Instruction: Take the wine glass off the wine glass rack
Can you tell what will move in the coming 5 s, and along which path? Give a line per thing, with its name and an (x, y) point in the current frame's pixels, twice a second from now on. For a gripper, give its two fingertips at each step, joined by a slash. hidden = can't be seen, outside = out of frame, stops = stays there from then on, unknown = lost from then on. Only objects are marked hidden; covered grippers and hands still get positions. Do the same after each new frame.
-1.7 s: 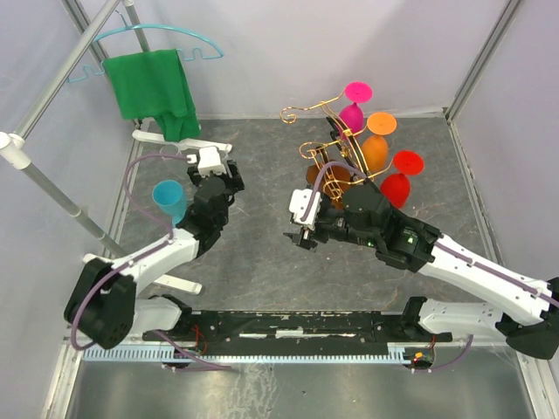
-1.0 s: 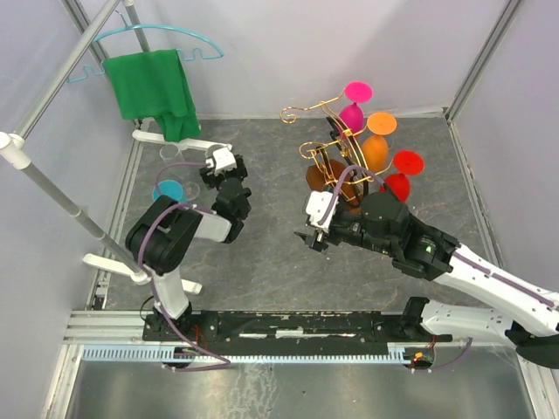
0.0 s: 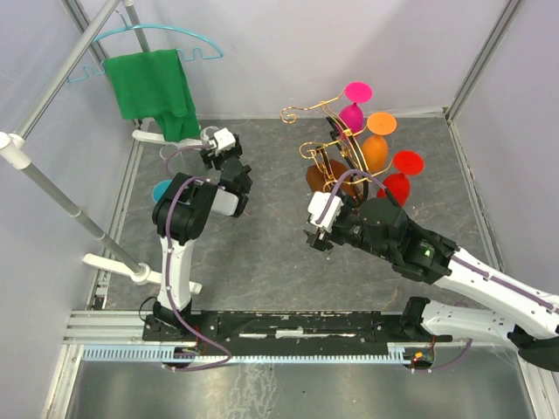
red wine glass: (398, 182) (398, 182) (398, 182) (397, 184) (397, 184) (397, 183) (403, 182) (419, 178) (416, 177) (411, 172) (402, 168)
robot's left gripper: (203, 145)/(223, 136) (203, 147)/(225, 137) (205, 148)/(230, 139) (211, 153)/(239, 143) (234, 172)/(262, 164) (251, 182)/(279, 177) (252, 191)/(279, 186) (251, 193)/(278, 188) stops
robot's right gripper: (304, 229)/(318, 199) (307, 224)/(322, 195) (308, 225)/(323, 197) (312, 189)/(332, 171) (394, 134)/(417, 139) (411, 155)/(427, 166) (411, 161)/(420, 169) (415, 157)/(415, 157) (418, 156)/(418, 156) (419, 152)/(419, 152) (414, 146)/(414, 146)

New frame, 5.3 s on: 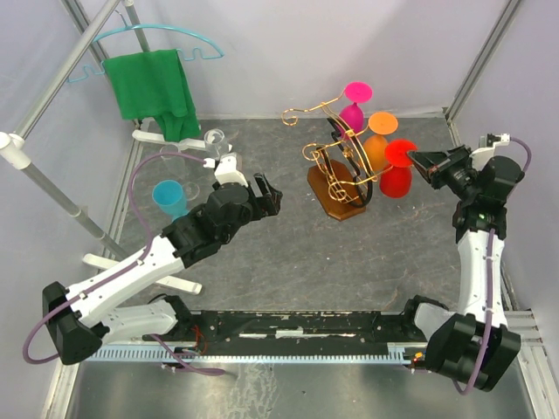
red wine glass: (397, 172) (398, 193) (395, 174) (345, 146) (290, 164) (275, 167) (268, 169) (260, 170) (253, 172) (222, 175) (213, 190)
robot's left gripper: (253, 197)/(279, 193) (249, 198)/(276, 193) (236, 175)/(264, 167) (233, 154)/(255, 142) (241, 146)/(255, 131) (256, 152)/(267, 136) (257, 157)/(268, 142) (260, 166)/(272, 152) (257, 164)/(270, 152) (206, 159)/(230, 156) (189, 171)/(215, 165)
robot's right gripper: (410, 153)/(410, 153) (401, 178)/(401, 178) (396, 174)/(396, 174) (350, 160)/(350, 160) (289, 197)/(289, 197) (279, 207)/(279, 207) (269, 210)/(269, 210) (262, 209)/(262, 209) (262, 212)/(262, 206) (291, 217)/(297, 182) (291, 218)/(301, 185)

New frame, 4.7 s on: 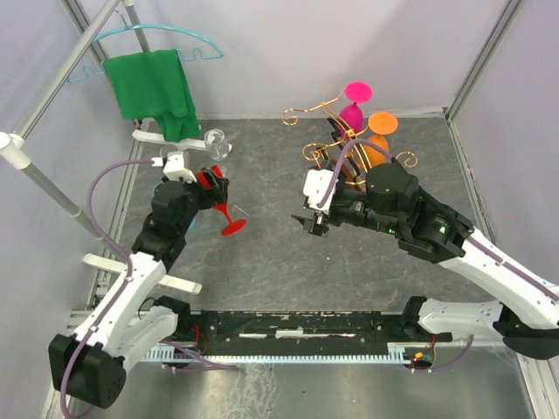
red wine glass: (215, 192) (211, 188) (206, 182) (202, 178) (203, 179) (206, 179) (208, 181) stops
robot's left gripper: (200, 182)/(225, 179) (195, 172)/(223, 166) (186, 176)/(211, 166) (188, 175)/(212, 165) (186, 177)/(211, 166) (194, 176)/(220, 164) (190, 177)/(218, 164) (185, 174)/(214, 158) (197, 170)/(227, 158) (200, 174)/(230, 163) (199, 175)/(228, 164)
robot's right gripper: (292, 214)/(301, 180) (291, 218)/(301, 185) (300, 216)/(312, 182) (310, 216)/(324, 182) (314, 216)/(329, 183) (315, 214)/(331, 181) (324, 198)/(344, 171) (365, 117)/(382, 116) (384, 103)/(398, 109) (392, 121)/(405, 128) (387, 122)/(390, 125)

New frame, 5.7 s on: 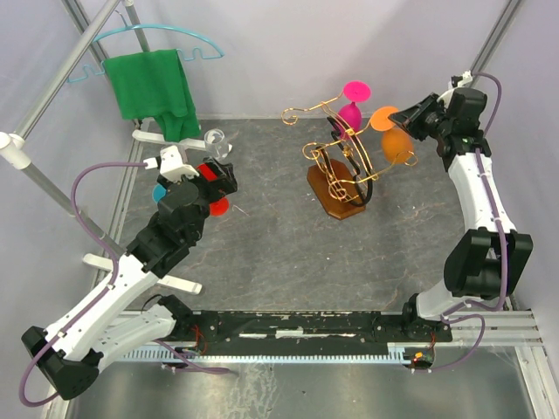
orange wine glass: (394, 138) (386, 133) (379, 131) (388, 138) (422, 146) (458, 122) (483, 115) (477, 120) (470, 131) (458, 132) (448, 130)
robot's left gripper: (199, 175)/(229, 164) (200, 176)/(230, 165) (202, 176)/(232, 166) (202, 176)/(231, 166) (200, 177)/(230, 167) (201, 177)/(230, 167) (214, 190)/(242, 181) (220, 191)/(247, 183) (222, 192)/(249, 185) (221, 193)/(248, 186) (218, 194)/(244, 187)
robot's right gripper: (393, 117)/(393, 117) (391, 113)/(391, 113) (385, 111)/(385, 111) (387, 122)/(387, 122) (418, 129)/(418, 129) (447, 107)/(447, 107) (449, 113)/(449, 113) (446, 127)/(446, 127) (439, 143)/(439, 143) (432, 148)/(432, 148) (423, 148)/(423, 148)

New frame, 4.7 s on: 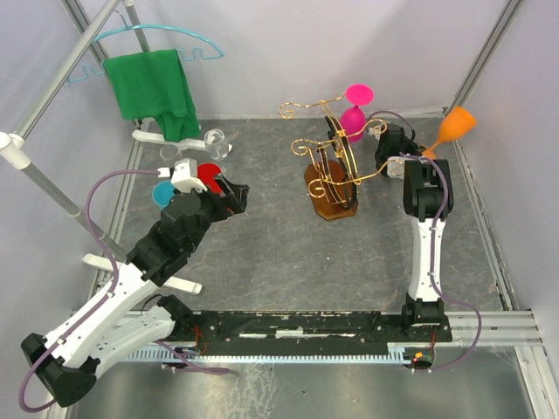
orange wine glass: (451, 130) (446, 129) (438, 127) (438, 130) (438, 135) (432, 136) stops
robot's left gripper: (219, 193)/(246, 186) (218, 195)/(244, 188) (218, 197)/(244, 190) (216, 197)/(243, 190) (212, 198)/(239, 190) (209, 199)/(235, 192) (208, 201)/(234, 194) (209, 202)/(235, 195) (211, 202)/(237, 196) (213, 203)/(238, 196) (215, 204)/(241, 197)
robot's right gripper: (425, 148)/(425, 148) (422, 149)/(422, 149) (419, 153)/(420, 151) (418, 154)/(420, 150) (411, 157)/(414, 151) (404, 161)/(407, 155) (394, 173)/(398, 167) (391, 197)/(398, 193) (388, 208)/(393, 207) (381, 189)/(386, 189) (392, 144)/(396, 144)

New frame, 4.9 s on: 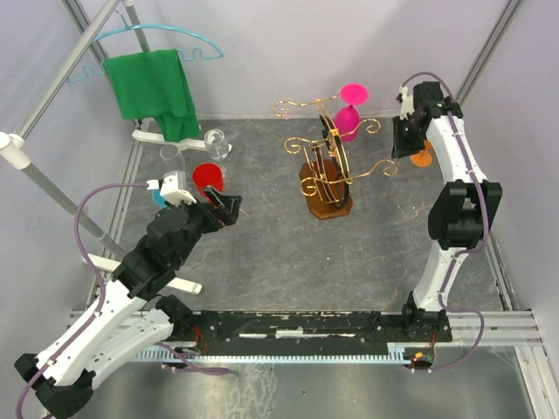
pink wine glass: (348, 115) (348, 115) (347, 115) (350, 113) (351, 107) (350, 101) (345, 102) (368, 105) (424, 126) (474, 169) (505, 212)
robot's left gripper: (213, 203)/(239, 196) (219, 204)/(244, 198) (227, 210)/(249, 205) (229, 211)/(251, 205) (229, 211)/(251, 205) (228, 213)/(251, 206) (228, 214)/(250, 208) (227, 215)/(250, 209) (227, 215)/(249, 208) (230, 219)/(251, 212) (232, 221)/(253, 214)
robot's right gripper: (394, 156)/(398, 156) (388, 112)/(393, 114) (371, 92)/(376, 96) (363, 91)/(367, 94) (360, 88)/(360, 88) (360, 78)/(360, 78) (348, 92)/(348, 92) (387, 84)/(387, 84) (410, 111)/(410, 111) (466, 173)/(466, 173) (466, 209)/(466, 209)

